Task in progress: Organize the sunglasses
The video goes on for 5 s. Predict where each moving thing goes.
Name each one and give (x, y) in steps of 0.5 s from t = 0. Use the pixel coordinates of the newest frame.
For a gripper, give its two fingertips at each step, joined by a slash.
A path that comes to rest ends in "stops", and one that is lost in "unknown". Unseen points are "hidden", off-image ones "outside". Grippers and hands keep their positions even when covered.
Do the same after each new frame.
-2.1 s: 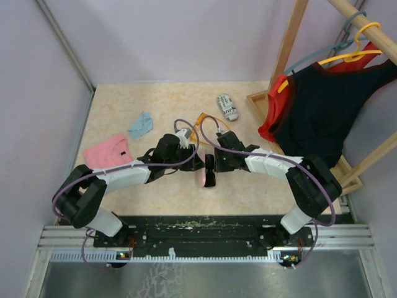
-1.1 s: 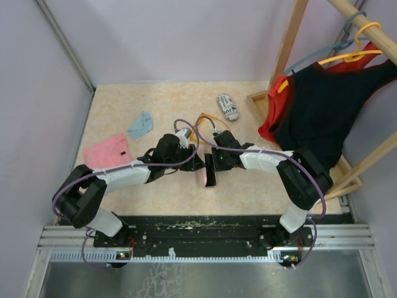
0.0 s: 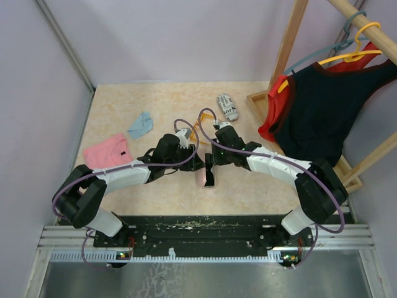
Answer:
robot's left gripper: (199, 164)/(205, 165) (199, 164)/(205, 165) (198, 165)/(205, 166) (200, 164)/(204, 164) (201, 164)/(205, 164) (204, 168)/(207, 168) (199, 162)/(205, 163) (176, 148)/(189, 149) (156, 150)/(172, 151) (155, 153)/(170, 154) (156, 154)/(172, 156)
robot's right gripper: (213, 160)/(217, 160) (219, 169)/(221, 168) (216, 169)/(217, 168) (214, 169)/(215, 169) (213, 168)/(214, 168) (211, 169)/(212, 169) (215, 166)/(219, 166) (211, 163)/(227, 161) (193, 167)/(212, 164) (199, 171)/(212, 169) (209, 158)/(222, 156)

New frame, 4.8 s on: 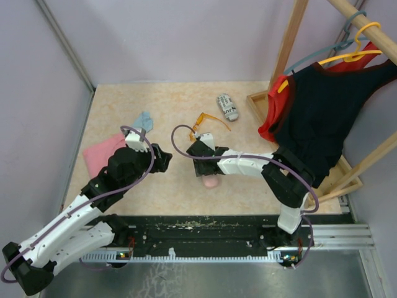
pink glasses case: (207, 171) (218, 162) (228, 154) (239, 146) (239, 146) (239, 146) (239, 146) (239, 146) (239, 146) (239, 146) hidden
newspaper-print glasses case: (228, 107) (228, 107) (228, 107) (228, 107) (228, 107) (228, 107) (228, 107) (228, 107) (231, 100) (214, 113) (193, 151)
robot's right gripper: (202, 170)/(215, 167) (229, 141)/(242, 140) (234, 149)/(246, 146) (232, 147)/(246, 144) (228, 123)/(245, 119) (223, 107)/(238, 102) (219, 109)/(235, 103) (222, 110)/(233, 106) (224, 107)/(235, 103) (208, 107)/(219, 102) (187, 157)/(194, 150)

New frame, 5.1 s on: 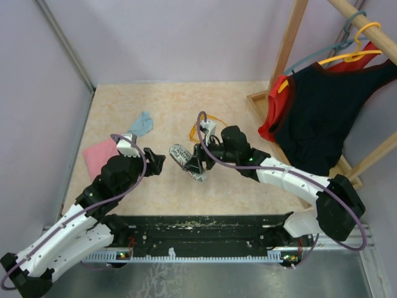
newspaper-print glasses case: (188, 163) (201, 170) (206, 173) (207, 173) (207, 173) (207, 173) (207, 173) (207, 173) (203, 166) (198, 156) (194, 143)
robot's left gripper: (148, 155)/(164, 156) (150, 158)/(165, 158) (151, 159)/(166, 159) (148, 160)/(165, 159) (170, 160)/(190, 160) (194, 169)/(214, 169) (196, 171)/(214, 170) (198, 172)/(214, 171) (199, 173)/(213, 173) (195, 169)/(208, 169) (188, 141)/(196, 148)
robot's right gripper: (184, 166)/(191, 159) (196, 172)/(209, 167) (200, 173)/(215, 172) (193, 164)/(214, 163) (231, 153)/(249, 160) (238, 160)/(257, 166) (238, 165)/(256, 170) (237, 166)/(255, 171) (237, 167)/(254, 171) (236, 164)/(253, 167) (225, 154)/(236, 144)

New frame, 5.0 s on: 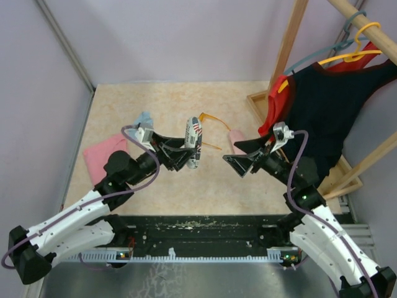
newspaper-print glasses case: (194, 142) (194, 146) (197, 151) (198, 151) (198, 151) (198, 150) (198, 149) (197, 140) (195, 123) (190, 119) (195, 130)
robot's left gripper: (188, 140)/(196, 148) (189, 138)/(192, 156) (193, 143)/(193, 163) (195, 144)/(195, 164) (196, 143)/(196, 162) (196, 141)/(196, 161) (196, 141)/(196, 161) (192, 134)/(196, 152) (183, 119)/(194, 132) (179, 119)/(192, 128) (174, 120)/(188, 130)
robot's right gripper: (224, 154)/(234, 142) (206, 159)/(207, 133) (204, 166)/(202, 136) (202, 165)/(200, 139) (201, 161)/(199, 140) (200, 161)/(198, 139) (200, 159)/(198, 139) (199, 149)/(201, 132) (198, 127)/(207, 119) (197, 126)/(210, 122) (211, 131)/(228, 123)

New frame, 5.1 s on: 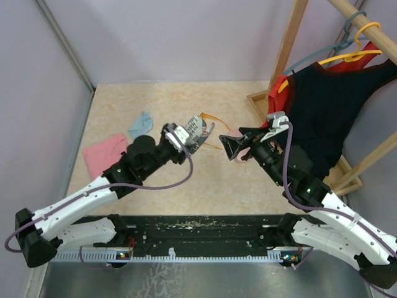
newspaper-print glasses case: (197, 133) (202, 165) (202, 170) (203, 173) (204, 177) (207, 182) (207, 185) (206, 185) (206, 186) (204, 184) (202, 183)
robot's left gripper: (184, 132)/(195, 144) (197, 161)/(200, 174) (202, 168)/(201, 175) (203, 171)/(203, 178) (201, 172)/(203, 185) (202, 174)/(206, 191) (200, 185)/(207, 205) (176, 158)/(195, 168) (171, 160)/(190, 166) stops
robot's right gripper: (221, 135)/(239, 127) (233, 140)/(252, 135) (232, 144)/(251, 138) (230, 145)/(250, 139) (230, 145)/(250, 140) (228, 149)/(247, 143) (226, 152)/(245, 147) (219, 169)/(232, 166) (216, 175)/(225, 170) (218, 176)/(222, 174) (219, 174)/(219, 174)

